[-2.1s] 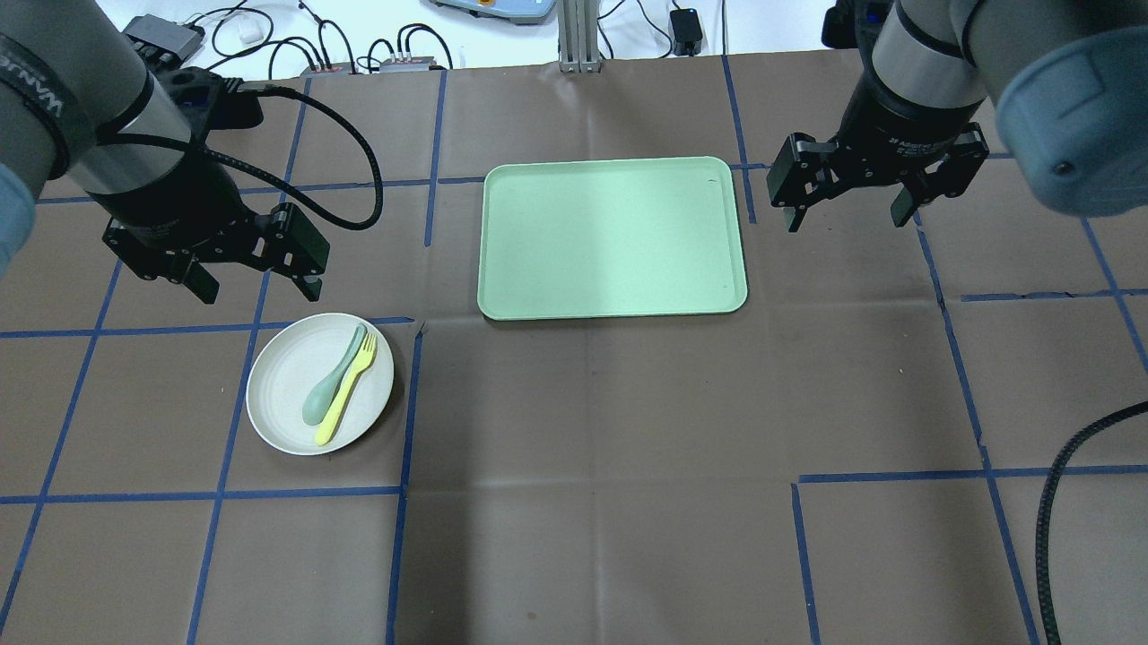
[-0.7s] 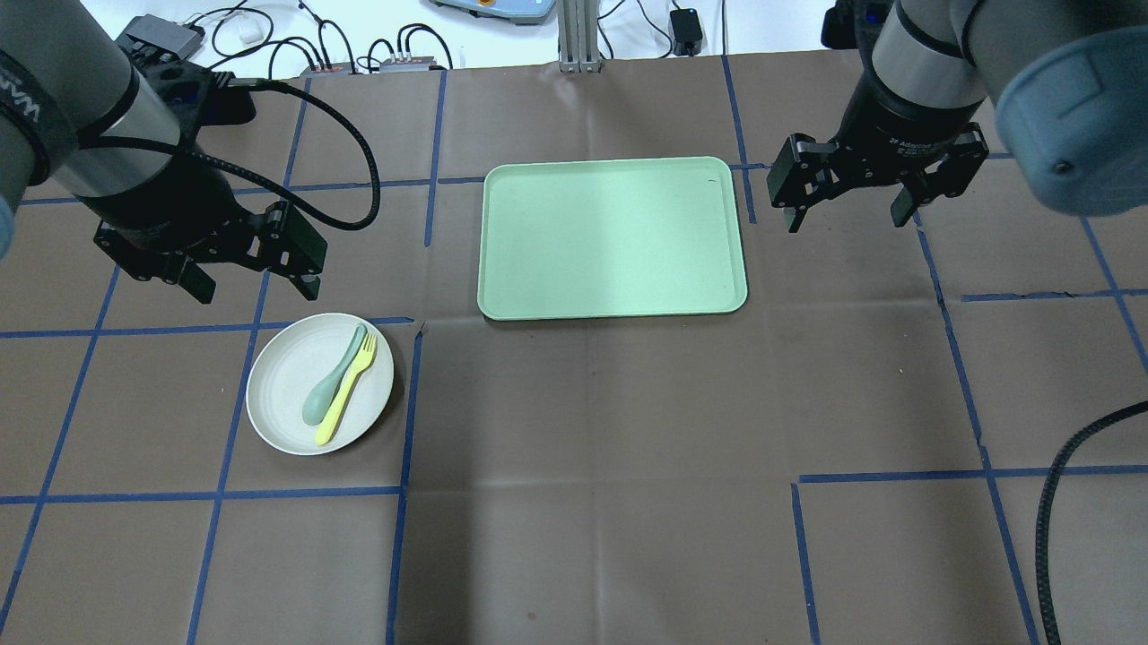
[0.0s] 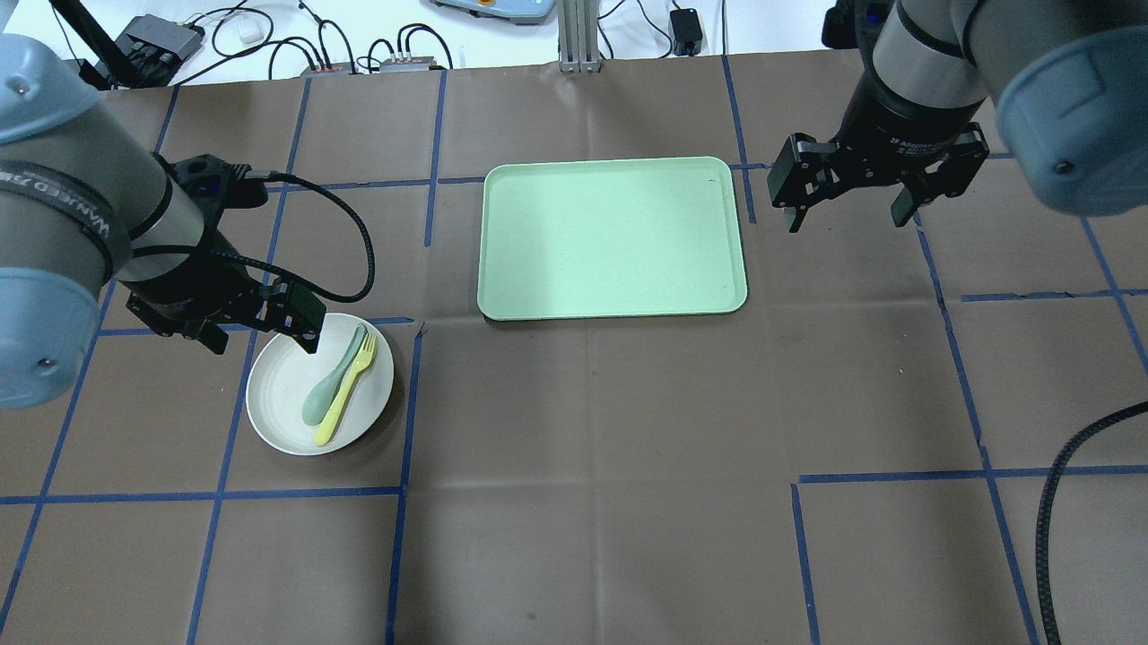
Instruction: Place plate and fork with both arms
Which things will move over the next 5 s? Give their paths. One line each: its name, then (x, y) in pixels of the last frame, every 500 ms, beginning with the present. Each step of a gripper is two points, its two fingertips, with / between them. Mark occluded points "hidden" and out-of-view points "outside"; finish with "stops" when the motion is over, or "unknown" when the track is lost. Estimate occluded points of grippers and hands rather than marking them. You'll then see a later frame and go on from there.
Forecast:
white round plate: (319, 383) (319, 383) (319, 383) (319, 383) (319, 383) (319, 383) (320, 380) (356, 349) (416, 300) (515, 233) (562, 219)
yellow plastic fork: (346, 389) (346, 389) (346, 389) (346, 389) (346, 389) (346, 389) (347, 385) (382, 354) (441, 304) (536, 237) (582, 223)
pale green spoon: (332, 378) (332, 378) (332, 378) (332, 378) (332, 378) (332, 378) (333, 375) (366, 345) (422, 297) (516, 231) (562, 218)
robot's left gripper: (226, 345)/(310, 343) (185, 373)/(259, 370) (189, 373)/(251, 373) (217, 383)/(268, 380) (235, 386)/(270, 383) (243, 388)/(267, 385) (254, 385)/(256, 385) (270, 367)/(272, 366) (342, 315)/(344, 315) (441, 242)/(443, 242) (512, 229)/(514, 228)

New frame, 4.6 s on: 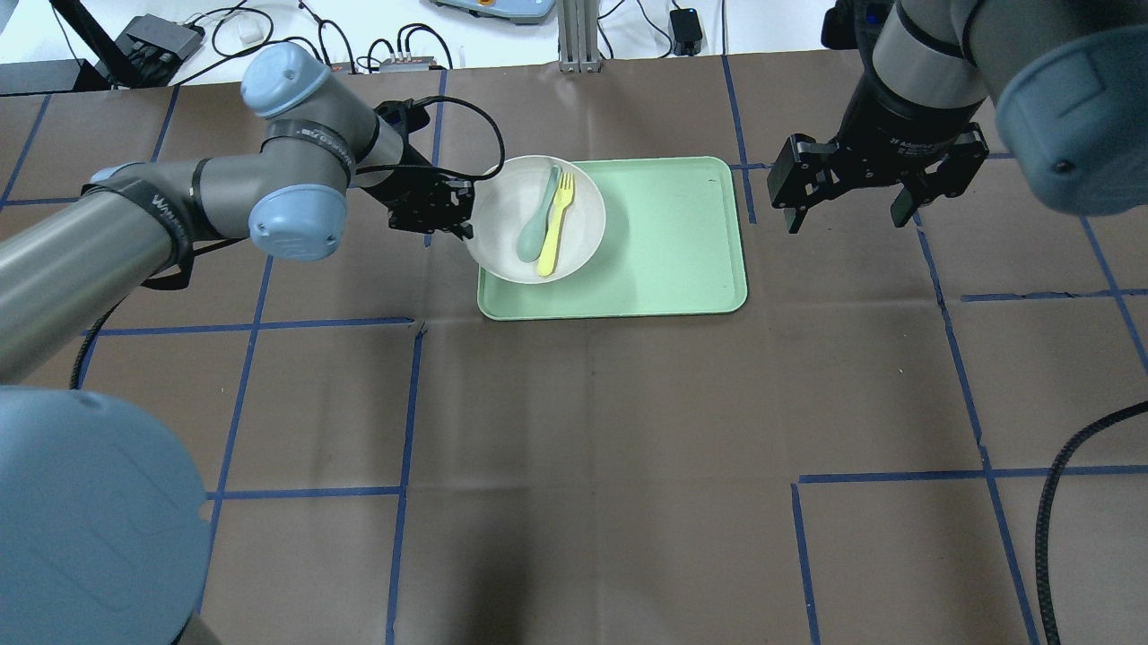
white round plate: (536, 219) (569, 220) (599, 220) stops
yellow plastic fork: (556, 222) (588, 223) (619, 224) stops
pale green spoon: (536, 217) (569, 218) (601, 218) stops
robot's left gripper: (463, 234)/(465, 233) (518, 230)/(520, 230) (531, 233)/(533, 232) (533, 230)/(535, 229) (524, 227)/(543, 219) (455, 211)/(517, 189) (319, 253)/(407, 245) (257, 318)/(357, 318) (262, 322)/(357, 322) (253, 318)/(348, 318) (230, 317)/(326, 312)
robot's right gripper: (794, 223)/(891, 219) (795, 223)/(891, 219) (794, 223)/(891, 219) (795, 223)/(891, 219) (795, 223)/(892, 219) (795, 224)/(891, 219) (793, 222)/(889, 218) (789, 202)/(885, 198) (762, 134)/(853, 136) (674, 106)/(755, 108) (618, 122)/(692, 126)

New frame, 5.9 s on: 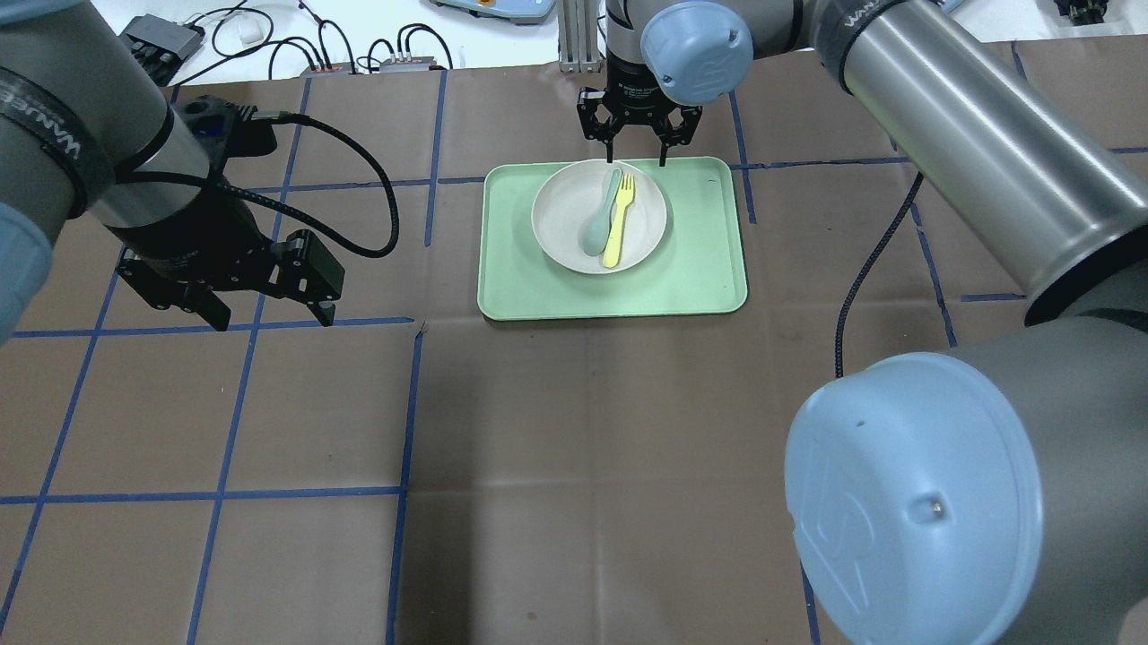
robot's right gripper: (615, 155)/(663, 159) (601, 169)/(643, 172) (602, 187)/(638, 189) (607, 192)/(637, 194) (609, 199)/(639, 201) (611, 205)/(639, 207) (612, 208)/(640, 209) stops

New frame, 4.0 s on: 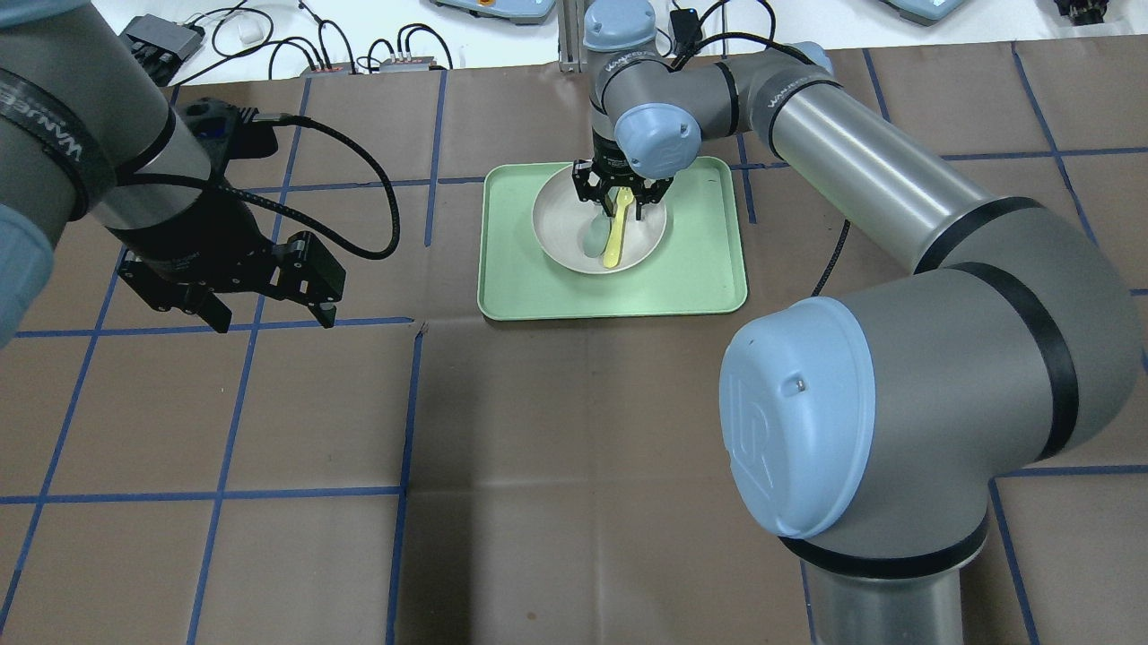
yellow plastic fork: (619, 220) (620, 220) (622, 220) (621, 215) (617, 204) (629, 187) (665, 184) (710, 200) (711, 220) (704, 229) (703, 228)
robot's right gripper: (613, 212)/(641, 213) (613, 214)/(641, 215) (616, 214)/(638, 216) (621, 212)/(629, 212) (619, 197)/(628, 198) (626, 175)/(635, 175) (656, 170)/(666, 171) (709, 191)/(719, 191) (705, 213)/(714, 213) (701, 216)/(709, 216) (696, 205)/(726, 206)

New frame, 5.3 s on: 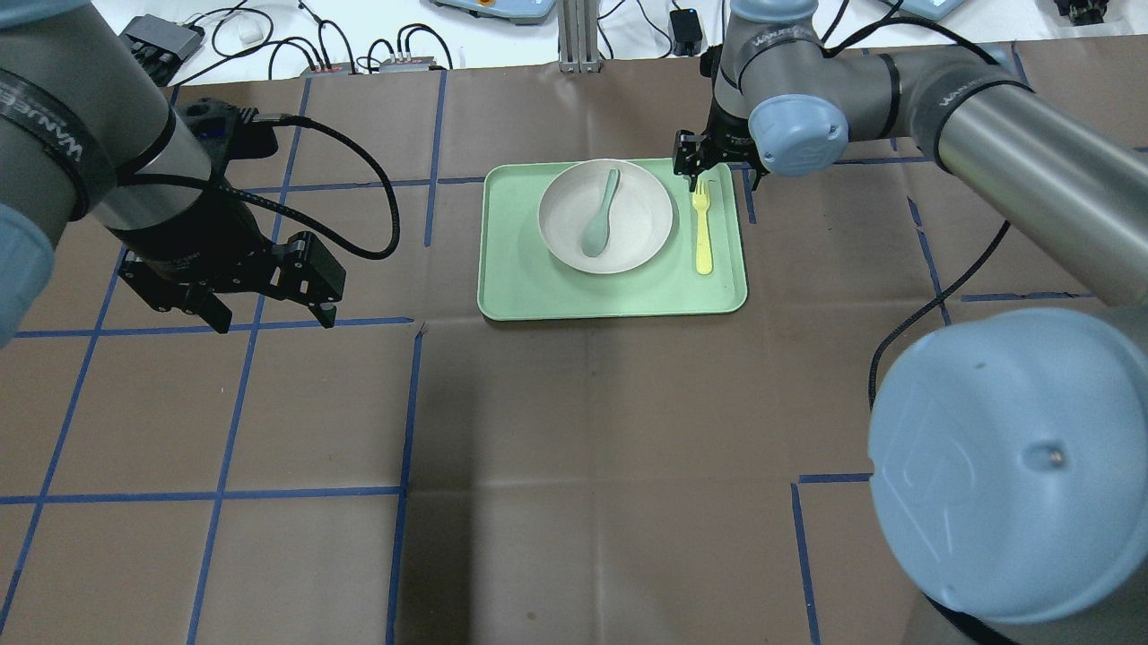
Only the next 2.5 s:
robot's right gripper: (701, 184)/(753, 183) (765, 159)/(840, 156) (813, 167)/(908, 166) (808, 225)/(906, 227) (800, 215)/(896, 217) (798, 197)/(894, 199)

